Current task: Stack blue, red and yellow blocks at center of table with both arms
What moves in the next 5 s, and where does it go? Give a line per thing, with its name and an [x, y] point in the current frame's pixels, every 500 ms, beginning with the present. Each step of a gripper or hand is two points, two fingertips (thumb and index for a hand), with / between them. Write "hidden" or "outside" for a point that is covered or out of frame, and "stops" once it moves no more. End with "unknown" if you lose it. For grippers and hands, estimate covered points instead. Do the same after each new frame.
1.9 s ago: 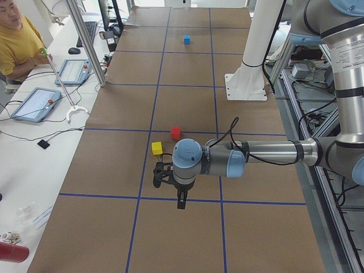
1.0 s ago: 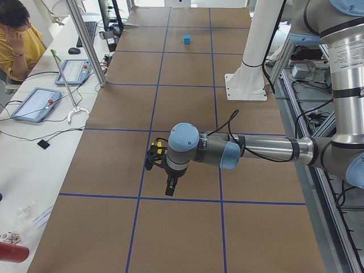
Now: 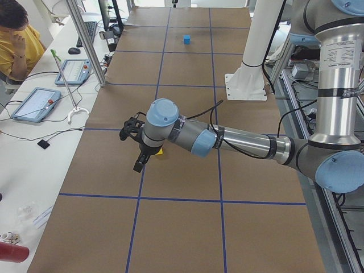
blue block: [187, 40] [187, 40] [187, 40] [187, 40] [185, 41] [176, 49] [169, 72] [173, 78] [177, 84] stops
person's hand with wristwatch: [13, 35]/[14, 32] [22, 39]/[25, 39] [32, 43]/[36, 45] [39, 47]/[44, 51] [39, 51]/[44, 52] [39, 51]/[43, 53] [39, 52]/[43, 53] [33, 48]/[39, 50] [27, 44]/[33, 47] [20, 42]/[23, 43] [12, 39]/[13, 39]
robot's left gripper: [138, 168]/[149, 151] [138, 168]/[149, 151] [138, 168]/[149, 151] [138, 168]/[149, 150] [138, 169]/[149, 151] [139, 170]/[150, 152] [140, 171]/[150, 153] [140, 171]/[150, 153] [139, 170]/[150, 152] [138, 168]/[149, 151] [138, 149]/[149, 134]
robot's right gripper: [176, 20]/[176, 16] [181, 34]/[182, 29] [185, 41]/[185, 36] [188, 43]/[188, 37] [186, 45]/[186, 42] [173, 55]/[173, 51] [170, 74]/[171, 70] [176, 85]/[177, 80] [176, 86]/[177, 81] [168, 77]/[170, 70] [151, 50]/[153, 43]

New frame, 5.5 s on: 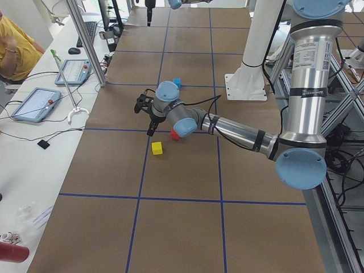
red block: [176, 133] [176, 133] [175, 129] [175, 124] [174, 118] [173, 100] [172, 80] [175, 77] stops
robot's left gripper: [155, 132]/[160, 118] [171, 137]/[176, 125] [174, 140]/[178, 128] [175, 139]/[178, 130] [175, 129]/[178, 123] [171, 99]/[173, 94] [173, 81]/[175, 76] [177, 78]/[178, 73] stops
robot's right gripper: [151, 24]/[151, 18] [158, 15]/[155, 10] [158, 15]/[156, 10] [158, 15]/[156, 10] [159, 15]/[157, 10] [165, 13]/[163, 7] [171, 8]/[168, 3] stops

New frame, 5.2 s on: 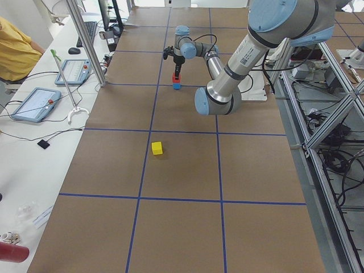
yellow block: [157, 148] [157, 148] [157, 148] [157, 148] [157, 148] [157, 148] [157, 148] [157, 148] [157, 148] [156, 146] [153, 137]
robot's left gripper: [177, 80]/[178, 76] [177, 80]/[178, 73] [171, 81]/[176, 73] [155, 108]/[165, 100] [153, 135]/[162, 124] [152, 145]/[155, 132] [156, 150]/[158, 137] [159, 153]/[161, 141] [159, 154]/[162, 142] [158, 155]/[161, 144] [158, 149]/[160, 142]

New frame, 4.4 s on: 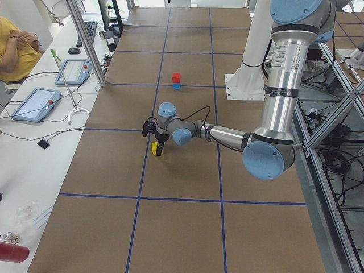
yellow block: [157, 148] [154, 140] [152, 129] [154, 91] [169, 75] [172, 72] [175, 71] stops
robot's left gripper: [158, 155]/[161, 144] [158, 151]/[160, 144] [154, 136]/[156, 129] [156, 98]/[158, 92] [174, 78]/[176, 73] [179, 74]/[180, 70] stops

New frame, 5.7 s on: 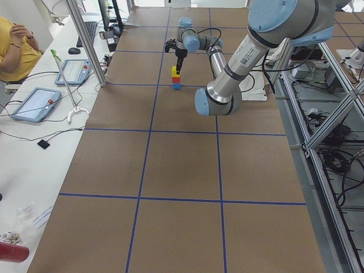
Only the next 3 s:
person's hand with wristwatch: [18, 26]/[12, 28] [13, 22]/[7, 24] [8, 18]/[2, 20] stops
robot's left gripper: [178, 75]/[180, 69] [172, 76]/[175, 67] [153, 97]/[161, 87] [143, 150]/[152, 136] [152, 191]/[159, 173] [165, 205]/[170, 185] [162, 203]/[169, 183]
robot's right gripper: [171, 5]/[169, 0] [173, 6]/[171, 1] [178, 7]/[177, 2] [181, 5]/[181, 0] [183, 5]/outside stops

